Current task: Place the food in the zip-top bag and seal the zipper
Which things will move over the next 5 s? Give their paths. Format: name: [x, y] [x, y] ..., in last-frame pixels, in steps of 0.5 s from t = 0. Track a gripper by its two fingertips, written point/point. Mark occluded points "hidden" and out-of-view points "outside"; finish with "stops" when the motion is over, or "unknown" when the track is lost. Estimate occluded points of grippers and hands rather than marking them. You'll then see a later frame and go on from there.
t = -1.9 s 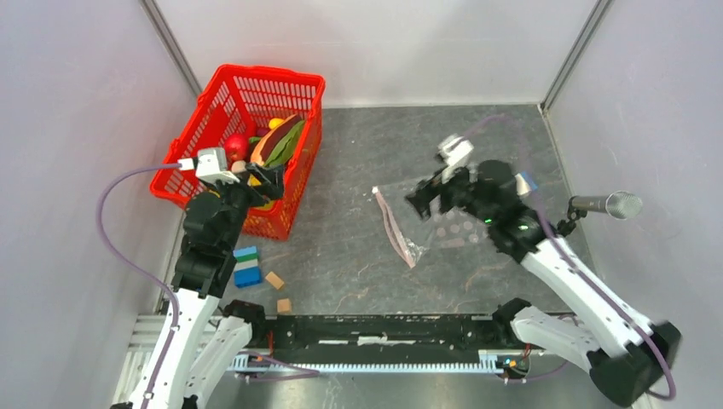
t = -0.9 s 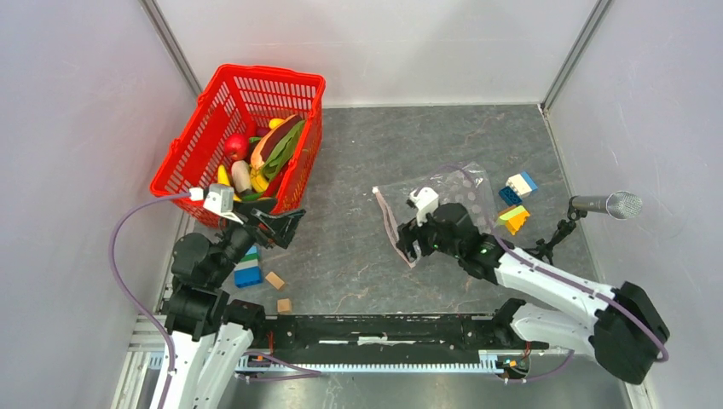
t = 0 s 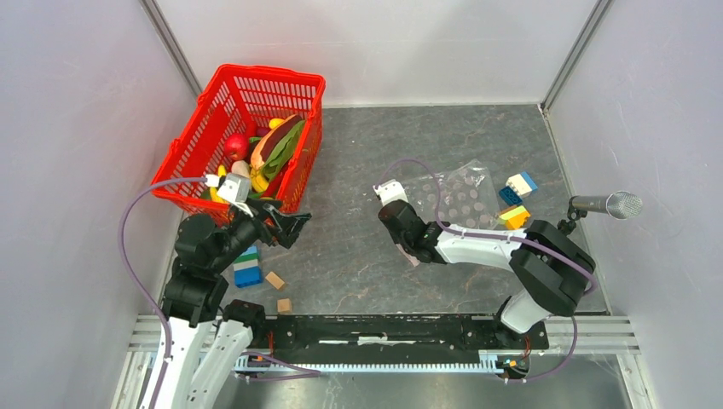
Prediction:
red plastic basket: [244, 149] [244, 149] [244, 149] [244, 149] [244, 149] [244, 149] [244, 149] [244, 149] [269, 159] [288, 168] [289, 168]
clear zip-top bag: [437, 210] [431, 207] [425, 209] [422, 210] [421, 206] [430, 208] stops
maroon and orange toy meat slice: [275, 140] [275, 140] [275, 140] [275, 140] [275, 140] [275, 140] hidden hidden hidden [316, 159] [316, 159]
green leafy vegetable: [284, 150] [284, 150] [284, 150] [284, 150] [284, 150] [284, 150] hidden [284, 150] [310, 160] [331, 168] [332, 168]
robot's left gripper: [284, 201]/[309, 212] [308, 202]/[329, 215] [355, 213]/[377, 223] [378, 218]/[391, 221] [369, 220]/[369, 220] [363, 214]/[383, 219] [340, 173]/[369, 186] [281, 147]/[313, 148] [310, 164]/[338, 167] [323, 159]/[353, 167] [288, 138]/[316, 136]
robot's right gripper: [399, 222]/[401, 221] [394, 210]/[394, 210] [398, 211]/[398, 211] [398, 209]/[398, 209] [422, 204]/[422, 204] [424, 206]/[424, 206] [416, 207]/[416, 207] stops

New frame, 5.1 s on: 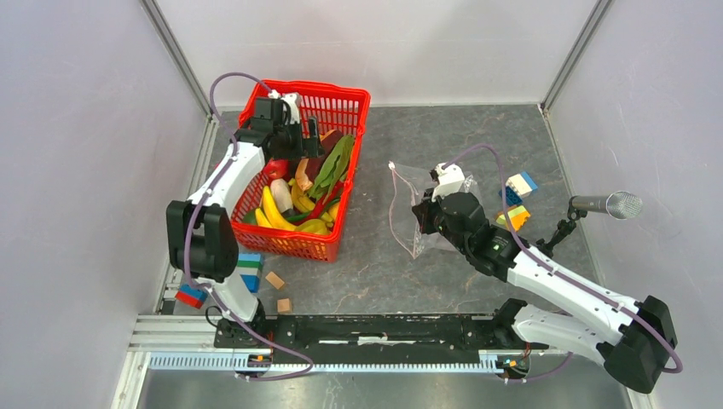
maroon and orange toy meat slice: [316, 159] [316, 159] [314, 162] [306, 152] [345, 175] [360, 202] hidden hidden [377, 215] [380, 233] [373, 235]
robot's left gripper: [296, 154]/[323, 152] [307, 163]/[331, 162] [309, 161]/[317, 161] [299, 152]/[308, 153] [345, 170]/[353, 175] [352, 202]/[360, 210] [363, 198]/[369, 207] [371, 200]/[376, 210] [375, 199]/[382, 217] [374, 194]/[388, 229] [354, 199]/[377, 233]

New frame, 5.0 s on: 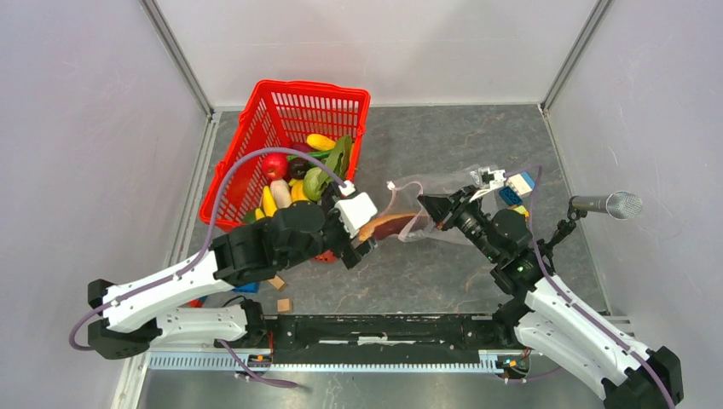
clear zip-top bag: [441, 207] [438, 203] [428, 204] [426, 210] [424, 215] [437, 218] [445, 217] [435, 220] [440, 228] [441, 223] [442, 218]
maroon and orange toy meat slice: [372, 235] [393, 236] [400, 230] [402, 223] [403, 215] [412, 214] [424, 219] [428, 222] [435, 233] [438, 221] [441, 208]
robot's left gripper: [355, 205]/[377, 239] [363, 225]/[377, 261] [369, 232]/[379, 266] [369, 244]/[371, 251] [367, 228]/[370, 234] [376, 224]/[380, 230] [392, 224]/[396, 228] [401, 224]/[405, 228] [406, 237]/[410, 240] [399, 225]/[403, 229] [399, 204]/[403, 207]
robot's right gripper: [420, 195]/[420, 195] [411, 197]/[411, 197] [408, 199]/[408, 199] [407, 198]/[407, 198] [401, 209]/[401, 209] [403, 216]/[403, 216] [416, 219]/[416, 219] [419, 224]/[419, 224] [418, 224]/[418, 224] [418, 226]/[418, 226] [407, 239]/[407, 239]

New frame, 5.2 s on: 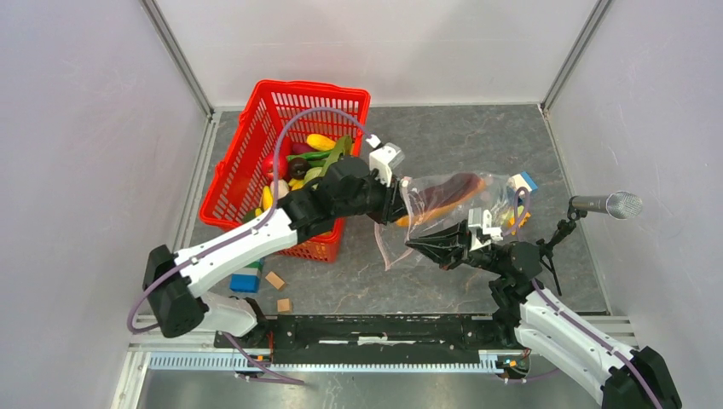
clear zip-top bag: [443, 216] [437, 226] [435, 230] [442, 229] [444, 223] [442, 243] [437, 250] [431, 240] [428, 231] [426, 226] [425, 225]
maroon and orange toy meat slice: [442, 201] [435, 214] [432, 224] [432, 236] [430, 230] [430, 251] [430, 260] [431, 252] [428, 242] [427, 234] [429, 230]
robot's left gripper: [406, 206]/[410, 209] [406, 217]/[409, 220] [405, 224]/[409, 227] [405, 236]/[408, 240] [403, 230]/[406, 233] [411, 251]/[414, 254] [401, 229]/[418, 244] [362, 184]/[388, 206] [301, 164]/[335, 170] [317, 155]/[343, 153] [333, 174]/[342, 173]
robot's right gripper: [406, 241]/[406, 241] [411, 230]/[411, 230] [406, 235]/[406, 235] [410, 229]/[410, 229] [412, 239]/[412, 239] [413, 243]/[413, 243] [420, 234]/[420, 234] [430, 214]/[430, 214] [424, 200]/[424, 200] [421, 207]/[421, 207] [421, 210]/[421, 210]

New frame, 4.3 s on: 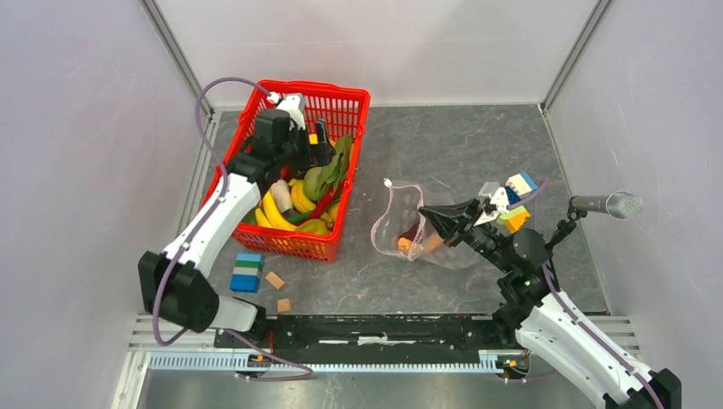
clear zip-top bag: [427, 226] [425, 225] [425, 225] [425, 225] [424, 226] [424, 227] [424, 227] [427, 230] [432, 238] [429, 244] [434, 241]
maroon and orange toy meat slice: [426, 235] [428, 231] [429, 229] [429, 229] [429, 230] [428, 230] [428, 230] [428, 233] [428, 239] [430, 246] [427, 252]
green leafy vegetable: [336, 166] [333, 168] [325, 163] [313, 155] [322, 170] [337, 209] [345, 240] [361, 245] [385, 243] [404, 242] [414, 238]
robot's left gripper: [305, 153]/[334, 152] [328, 170]/[348, 167] [330, 171]/[332, 171] [311, 159]/[312, 159] [314, 161]/[315, 162] [330, 209]/[330, 210] [341, 250]/[342, 251] [365, 242]/[367, 243] [394, 233]/[395, 234] [399, 227]/[416, 235] [373, 207]/[397, 222]
robot's right gripper: [421, 206]/[421, 206] [421, 209]/[421, 209] [421, 210]/[421, 210] [421, 211]/[421, 211] [421, 212]/[421, 212] [421, 213]/[421, 213] [423, 211]/[423, 211] [419, 216]/[419, 216] [408, 231]/[408, 231] [412, 226]/[412, 226] [428, 217]/[428, 217]

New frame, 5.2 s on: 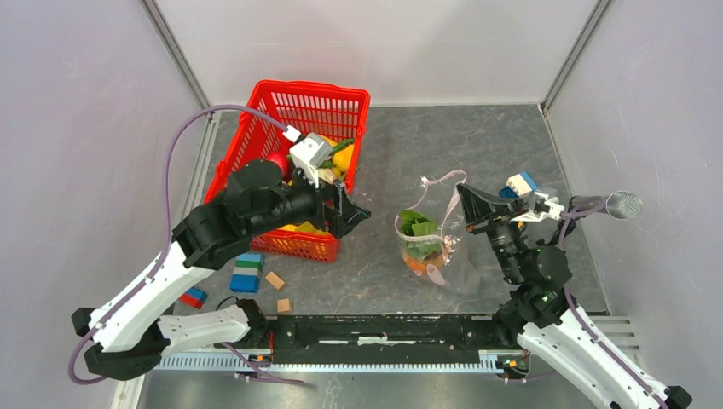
clear zip-top bag: [441, 237] [433, 232] [439, 236] [438, 235] [426, 223] [432, 221] [442, 234] [438, 245] stops
maroon and orange toy meat slice: [425, 256] [431, 244] [437, 249] [434, 247] [402, 233] [414, 233] [443, 250] [442, 261] stops
green leafy vegetable: [419, 234] [424, 226] [429, 235] [427, 234] [415, 224] [423, 224] [436, 237] [434, 248] stops
robot's left gripper: [346, 193]/[372, 211] [371, 211]/[395, 223] [386, 218]/[406, 229] [387, 227]/[399, 233] [398, 219]/[398, 219] [411, 195]/[411, 195] [377, 203]/[402, 217] [316, 163]/[349, 171] [287, 179]/[317, 173] [311, 183]/[326, 178] [308, 185]/[318, 182]
robot's right gripper: [459, 184]/[459, 184] [440, 193]/[440, 193] [440, 198]/[440, 198] [439, 199]/[439, 199] [438, 201]/[438, 201] [465, 186]/[465, 186] [428, 206]/[428, 206] [428, 210]/[428, 210] stops

